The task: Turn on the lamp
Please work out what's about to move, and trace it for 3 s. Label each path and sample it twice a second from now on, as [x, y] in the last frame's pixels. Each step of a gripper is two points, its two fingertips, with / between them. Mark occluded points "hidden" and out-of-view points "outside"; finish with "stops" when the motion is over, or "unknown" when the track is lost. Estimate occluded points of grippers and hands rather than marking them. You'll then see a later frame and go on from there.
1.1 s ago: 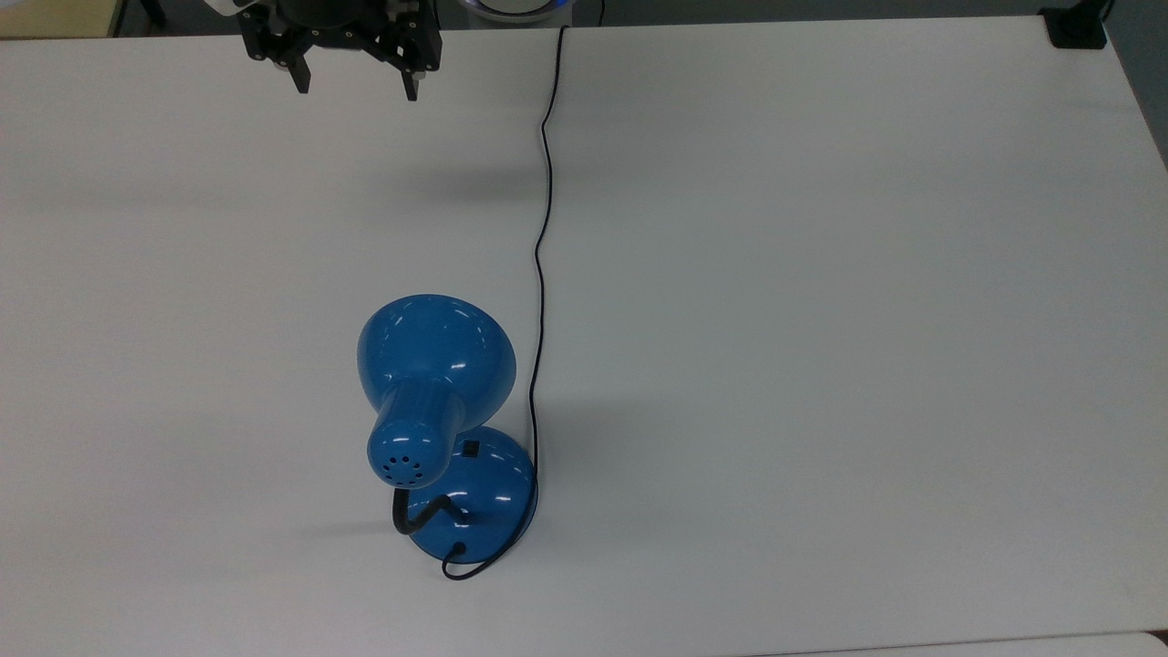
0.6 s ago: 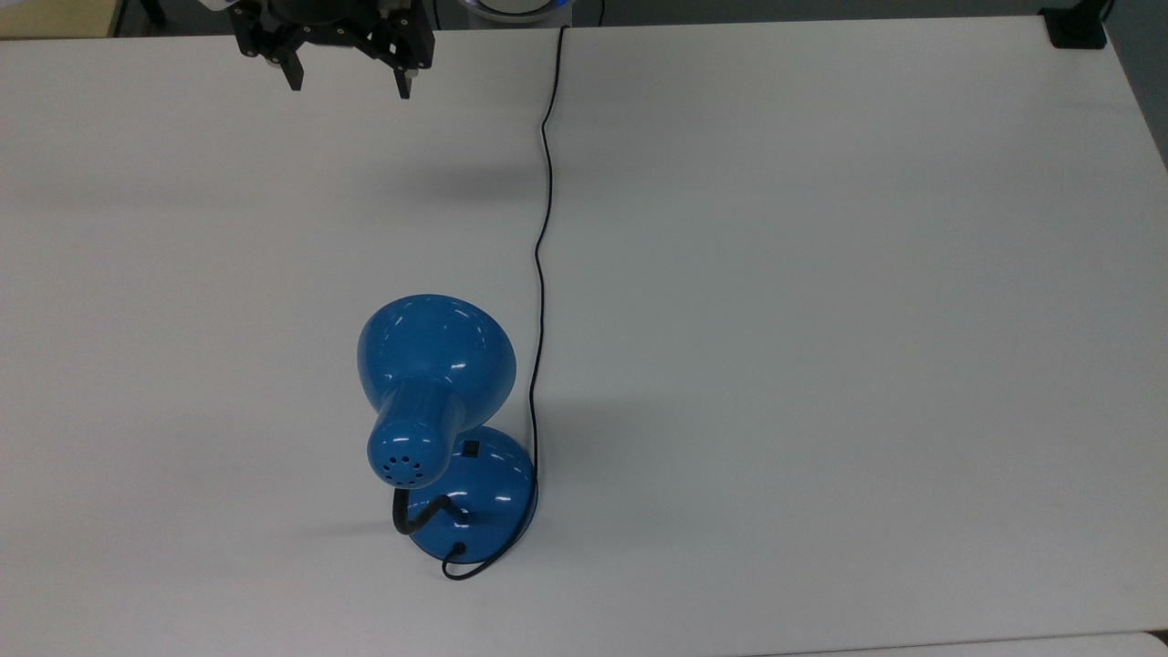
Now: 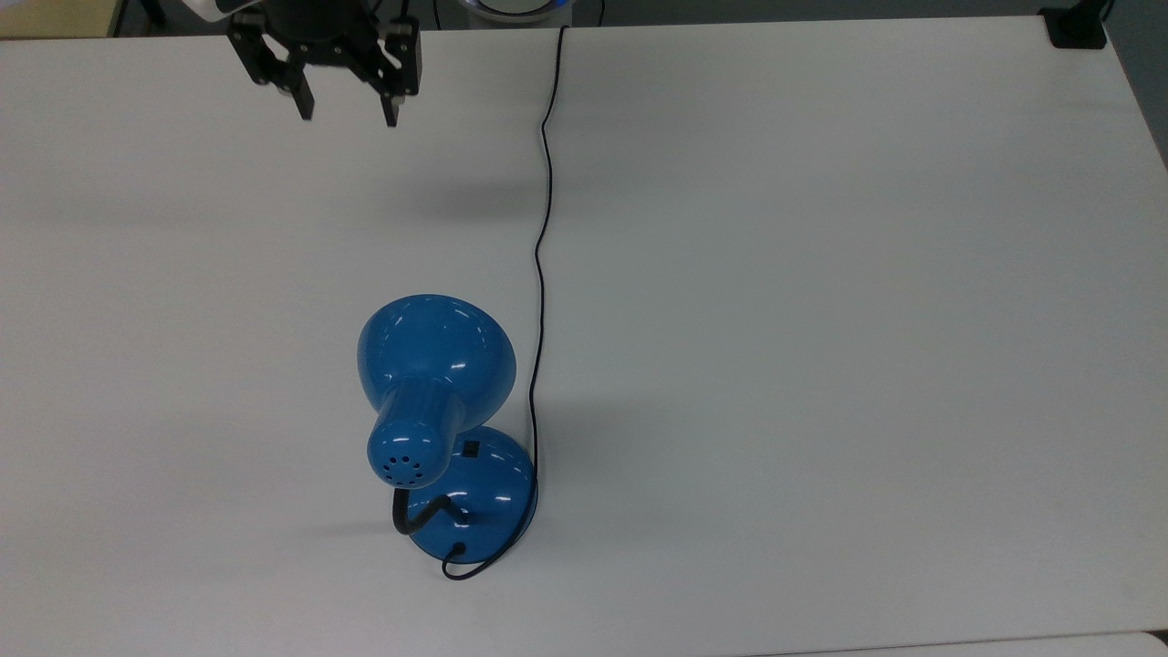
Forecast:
gripper: [309, 108]/[393, 113] [386, 226]/[387, 226] [422, 340]/[423, 340] [447, 404]/[448, 404] [463, 449]/[464, 449] [474, 463]/[475, 463] [467, 436]/[468, 437]

